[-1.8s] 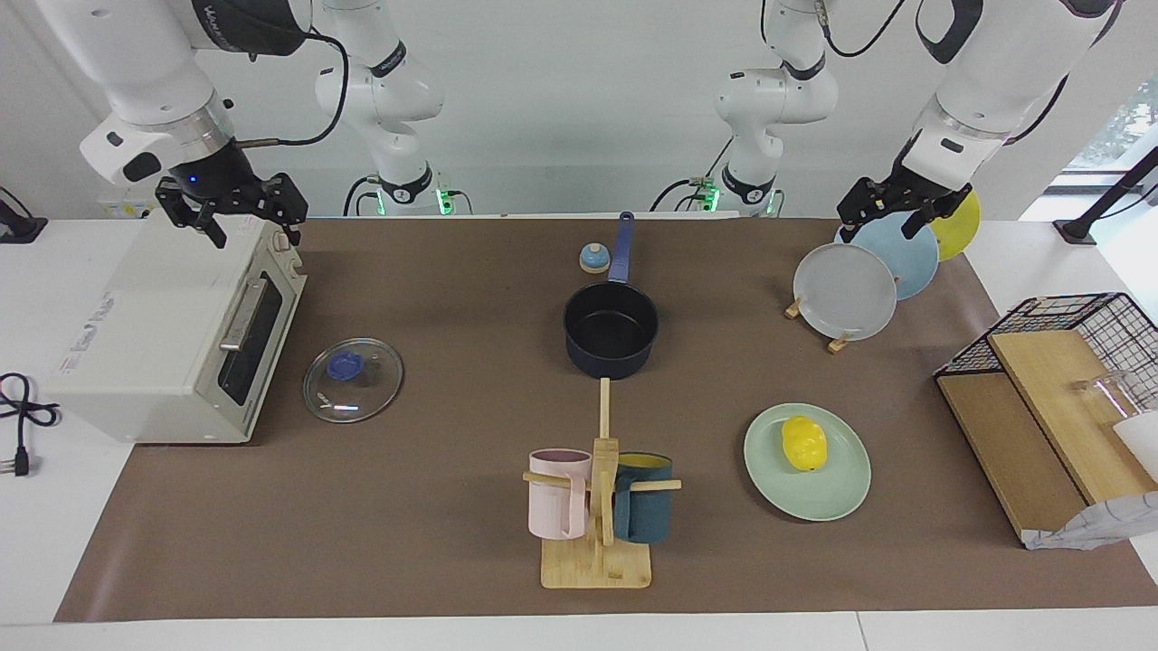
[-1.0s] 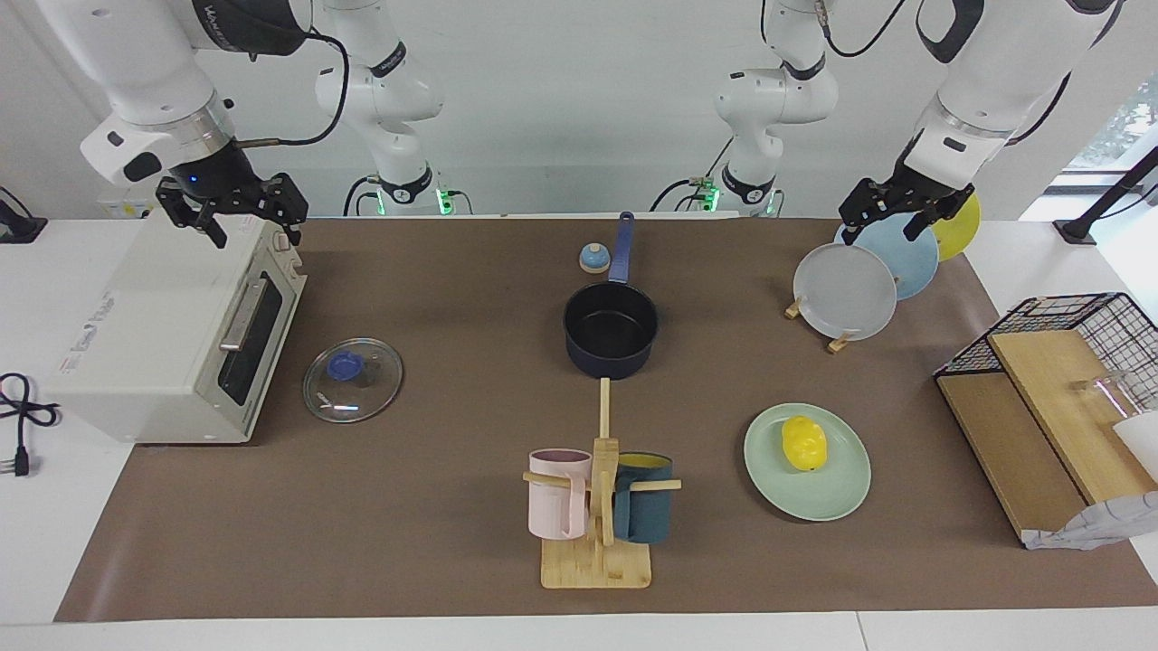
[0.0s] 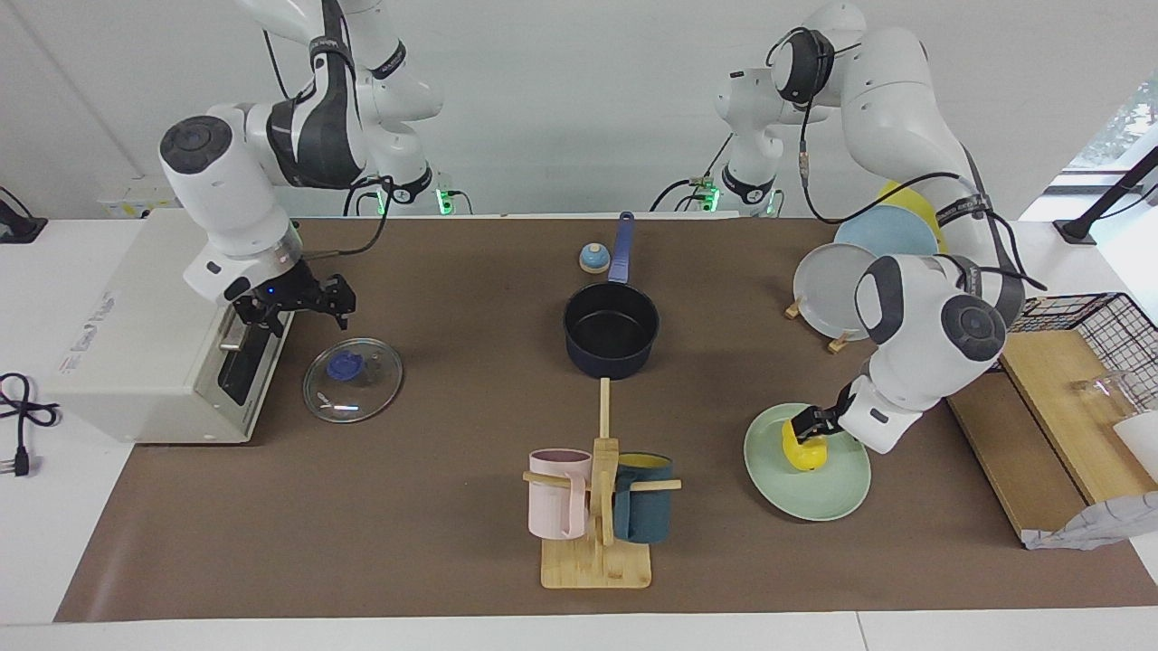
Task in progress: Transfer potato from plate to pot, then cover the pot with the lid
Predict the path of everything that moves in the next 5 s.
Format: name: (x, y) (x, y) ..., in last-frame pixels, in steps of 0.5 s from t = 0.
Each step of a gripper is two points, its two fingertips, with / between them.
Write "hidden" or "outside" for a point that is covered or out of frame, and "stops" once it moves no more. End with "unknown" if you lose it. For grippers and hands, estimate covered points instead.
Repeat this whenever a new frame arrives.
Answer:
yellow potato: (803, 443) (803, 443) (803, 443) (805, 444) (802, 413) (741, 325) (650, 289) (614, 312) (610, 327) stops
glass lid with blue knob: (353, 380) (353, 380) (353, 380) (353, 380) (351, 380) (349, 380) (358, 378) (371, 376) (373, 376) (370, 359) (359, 331)
robot's left gripper: (805, 440)/(856, 436) (801, 453)/(852, 449) (790, 456)/(840, 453) (792, 453)/(832, 451) (800, 438)/(836, 437) (728, 309)/(767, 307) (606, 289)/(641, 287) (593, 323)/(626, 322) (591, 336)/(622, 334) stops
robot's right gripper: (283, 333)/(342, 327) (310, 366)/(364, 359) (321, 372)/(373, 364) (323, 374)/(374, 366) (319, 373)/(366, 367) (325, 374)/(362, 369) (334, 370)/(369, 364) (349, 369)/(385, 361) (349, 369)/(385, 361) (348, 358)/(385, 350) (332, 316)/(372, 309)

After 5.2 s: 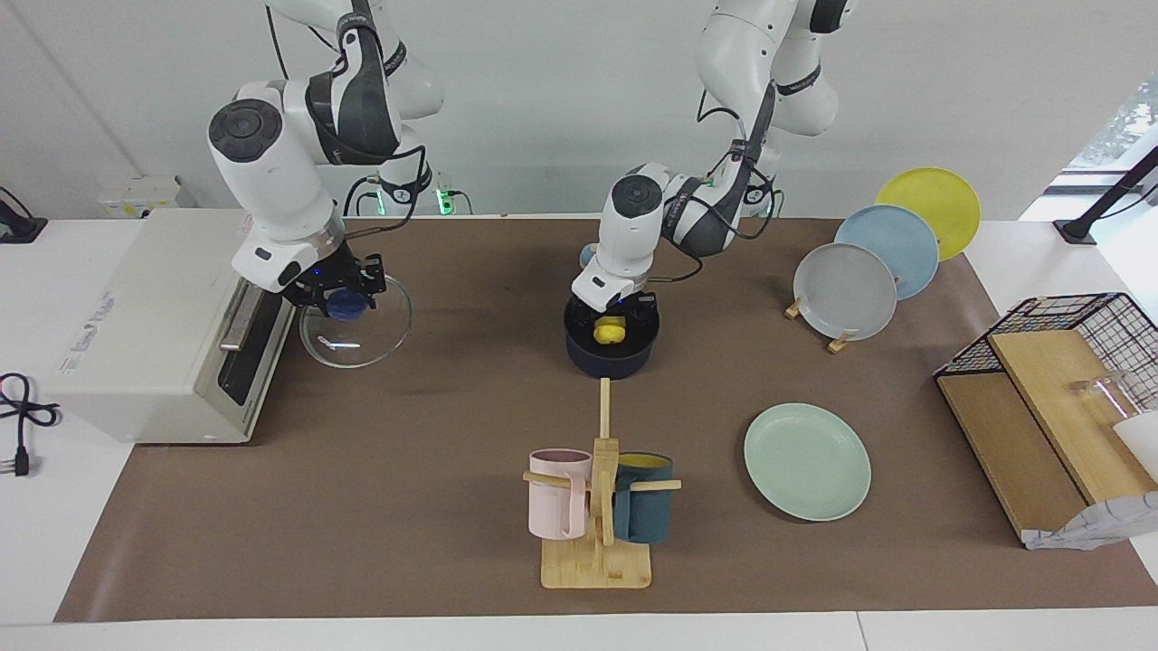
glass lid with blue knob: (355, 320) (377, 301) (480, 290) (614, 306) (621, 313) (609, 316) stops
robot's left gripper: (588, 331)/(634, 330) (664, 300)/(718, 295) (823, 271)/(879, 268) (836, 242)/(896, 238) (827, 249)/(885, 246) (831, 250)/(889, 247) (849, 251)/(908, 249) (850, 251)/(909, 249) (858, 252)/(916, 248) stops
robot's right gripper: (326, 308)/(367, 300) (350, 293)/(392, 286) (456, 273)/(497, 269) (595, 294)/(631, 290) (594, 312)/(630, 309) stops

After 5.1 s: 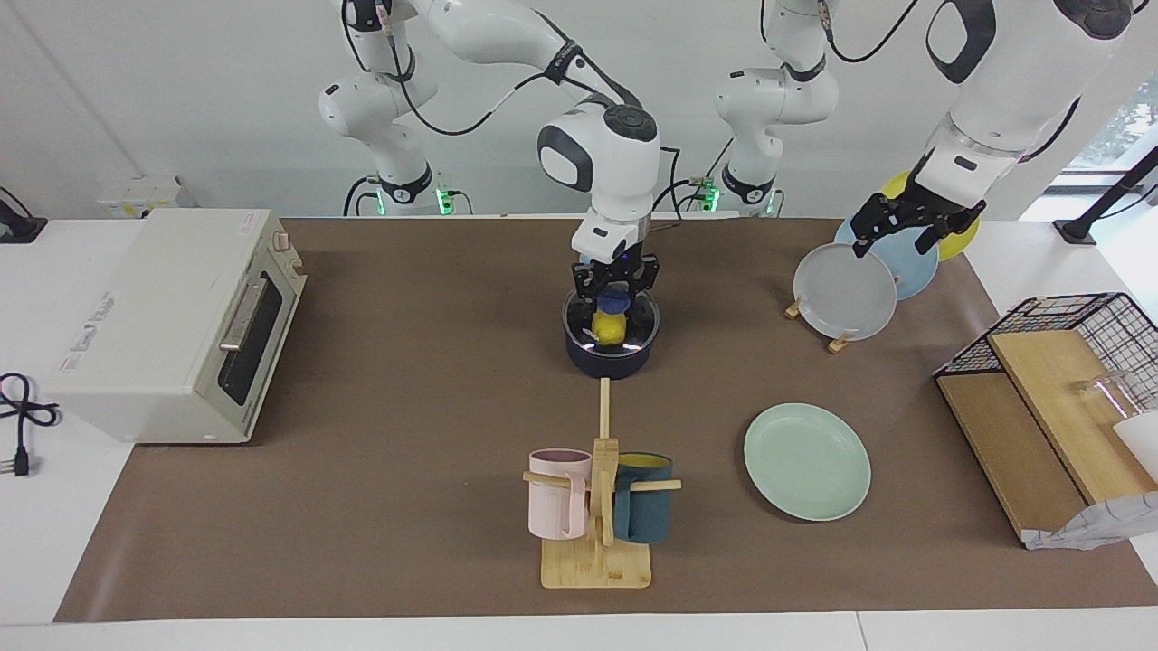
robot's right gripper: (595, 311)/(628, 307) (581, 312)/(631, 306) (529, 288)/(588, 289) (354, 262)/(421, 265) (264, 241)/(332, 242) (240, 233)/(308, 234) (231, 241)/(299, 240) (230, 241)/(298, 241) (224, 240)/(292, 241) (221, 238)/(290, 239) (233, 240)/(300, 238)

